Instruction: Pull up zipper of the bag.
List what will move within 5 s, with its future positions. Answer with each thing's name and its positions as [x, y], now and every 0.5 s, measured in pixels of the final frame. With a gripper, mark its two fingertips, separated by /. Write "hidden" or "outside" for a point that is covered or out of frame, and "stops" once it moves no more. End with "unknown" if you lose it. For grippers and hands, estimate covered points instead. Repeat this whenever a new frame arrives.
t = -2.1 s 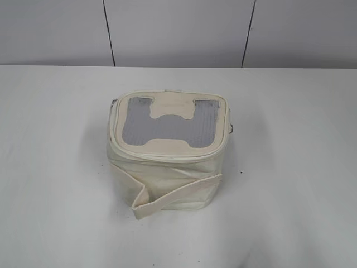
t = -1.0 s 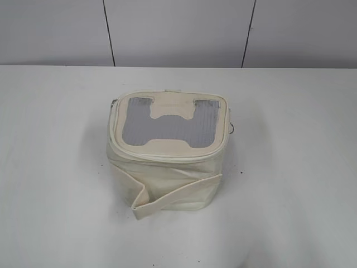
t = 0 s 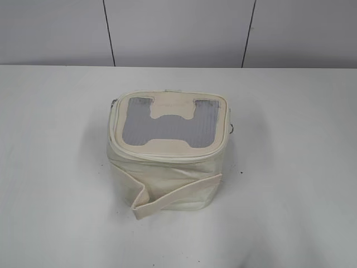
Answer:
metal ring zipper pull: [113, 106] [113, 106] [113, 106] [113, 106] [113, 106] [113, 106] [113, 106] [111, 109] [111, 110] [108, 109] [104, 109]
robot's left gripper: outside outside outside [41, 93]/[52, 89] [83, 103]/[92, 100] [83, 98]/[96, 95] [83, 103]/[97, 101] stops
robot's right gripper: outside outside outside [294, 51]/[319, 37] [218, 36]/[232, 26] [146, 56]/[158, 45] [136, 83]/[148, 73] [133, 96]/[144, 87] [133, 89]/[145, 81] [135, 92]/[146, 85] [134, 102]/[143, 96]

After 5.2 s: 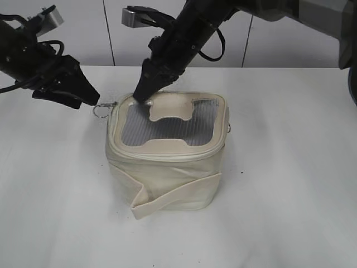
metal ring zipper pull: [103, 109] [108, 105] [112, 101] [114, 98] [114, 98] [114, 98] [114, 99] [113, 101] [107, 109] [97, 113] [92, 115]
robot's left gripper: [83, 103]/[97, 101] [92, 104]/[105, 106] [99, 104]/[112, 110] [107, 119]/[107, 119] [100, 130]/[100, 130] [92, 63]/[105, 66] [114, 81]/[127, 78] [115, 101]/[128, 96] [120, 106]/[120, 106] [108, 109]/[108, 109] [101, 115]/[101, 115]

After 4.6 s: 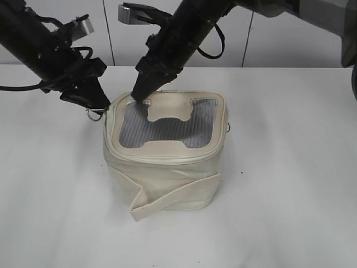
metal ring zipper pull: [95, 114] [91, 115] [93, 115] [97, 115] [101, 115] [102, 116] [103, 115] [103, 114] [103, 116] [102, 121] [108, 140]
robot's left gripper: [106, 111]/[106, 111] [100, 113]/[100, 113] [99, 115]/[99, 115] [90, 109]/[97, 110] [81, 110]/[91, 112] [69, 104]/[81, 110] [89, 96]/[99, 106] [93, 108]/[103, 119] [101, 119]/[101, 119] [95, 129]/[95, 129] [95, 151]/[95, 151]
robot's right gripper: [138, 98]/[140, 98] [138, 98]/[139, 97] [138, 98]/[139, 97] [145, 97]/[146, 96] stops

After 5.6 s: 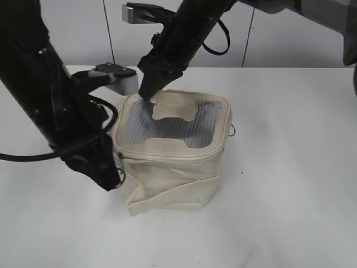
metal ring zipper pull: [118, 173] [177, 173] [175, 180] [172, 182] [171, 181] [170, 181] [170, 182] [170, 184] [170, 186] [165, 189] [165, 189]
metal ring zipper pull: [231, 129] [231, 129] [231, 128] [231, 128] [230, 128] [229, 128] [229, 130] [228, 133] [228, 136] [224, 136] [224, 136]
robot's left gripper: [112, 183]/[112, 183] [175, 183]/[175, 183] [150, 177]/[158, 187] [120, 115]/[135, 125] [115, 55]/[136, 63] [155, 46]/[172, 54] [183, 75]/[196, 83] [202, 95]/[214, 102] [205, 110]/[207, 112] [201, 107]/[203, 108] [201, 107]/[203, 109]
robot's right gripper: [146, 96]/[148, 96] [147, 96]/[148, 96] [145, 96]/[151, 94] [157, 71]/[175, 64] [210, 27]/[232, 21] [274, 78]/[292, 75] [275, 131]/[290, 129] [269, 131]/[285, 130] [261, 124]/[276, 123] [234, 136]/[244, 132] [233, 134]/[242, 125]

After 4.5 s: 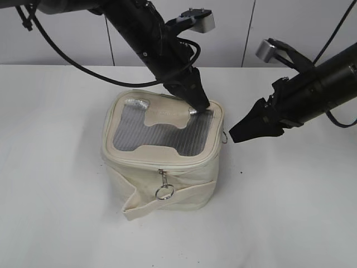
metal ring zipper pull: [224, 136] [224, 136] [224, 136] hidden [228, 125] [231, 130] [234, 136] [229, 153] [223, 176] hidden hidden
robot's right gripper: [233, 136]/[243, 131] [233, 134]/[241, 125] [227, 140]/[237, 127] [215, 146]/[226, 132] [217, 137]/[217, 137] [232, 145]/[232, 144] [239, 156]/[240, 156] [235, 175]/[235, 175] [234, 201]/[234, 201] [165, 254]/[165, 254] [176, 212]/[176, 211]

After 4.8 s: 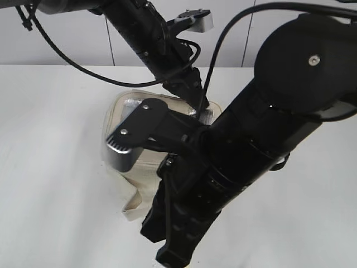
cream fabric bag with mesh lid: [162, 151] [162, 151] [162, 151] [162, 151] [159, 150] [158, 150] [158, 150] [158, 150] [155, 150] stops
metal ring zipper pull: hidden [165, 188] [165, 188] [165, 188] [163, 188] [161, 187] [161, 187] [161, 187] [156, 187] [153, 186] [152, 186]
metal ring zipper pull: hidden [196, 184] [197, 183] [197, 183] [195, 183] [184, 185] [197, 183] [197, 181] [189, 183] [185, 185] [185, 185]
robot's right gripper: [145, 239]/[145, 239] [213, 176]/[214, 174] [235, 202]/[240, 195] [211, 197]/[223, 181] [198, 198]/[210, 184] [189, 192]/[189, 192] [208, 195]/[208, 195] [201, 202]/[213, 184] [192, 192]/[202, 178] [189, 194]/[197, 182] [186, 201]/[193, 188]

